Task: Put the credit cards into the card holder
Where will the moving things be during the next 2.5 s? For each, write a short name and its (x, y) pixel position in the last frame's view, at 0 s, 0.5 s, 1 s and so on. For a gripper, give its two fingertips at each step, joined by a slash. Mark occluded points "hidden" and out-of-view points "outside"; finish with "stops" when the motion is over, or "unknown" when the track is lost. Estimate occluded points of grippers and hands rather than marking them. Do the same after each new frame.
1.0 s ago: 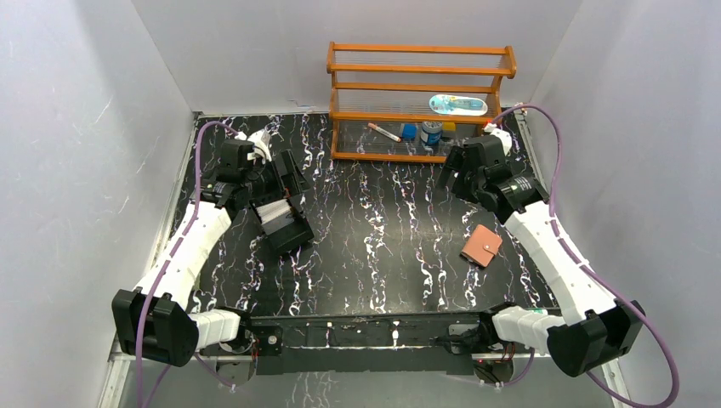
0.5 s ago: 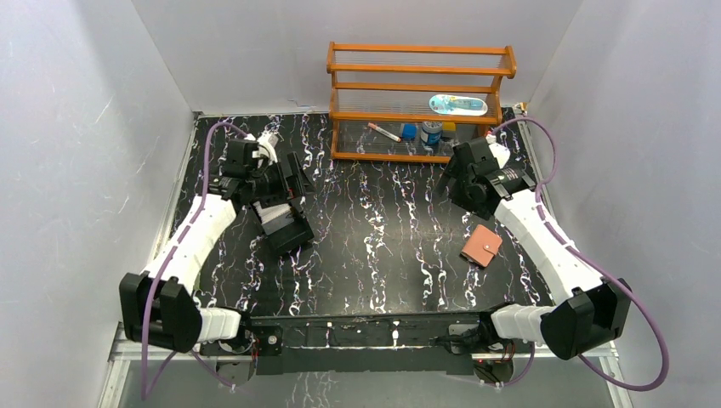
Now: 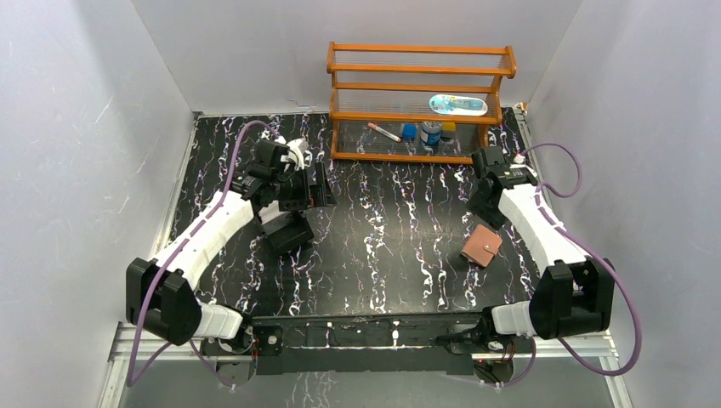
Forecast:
brown leather card holder: (481, 246) (481, 246) (481, 247) (470, 245) (421, 236) (385, 231)
robot's left gripper: (309, 205)/(335, 203) (301, 206)/(329, 203) (296, 203)/(325, 201) (293, 201)/(323, 199) (295, 203)/(322, 200) (315, 216)/(339, 214)
robot's right gripper: (477, 213)/(493, 225) (488, 234)/(499, 244) (485, 242)/(495, 251) (484, 245)/(484, 245) (418, 232)/(418, 232) (384, 220)/(384, 220)

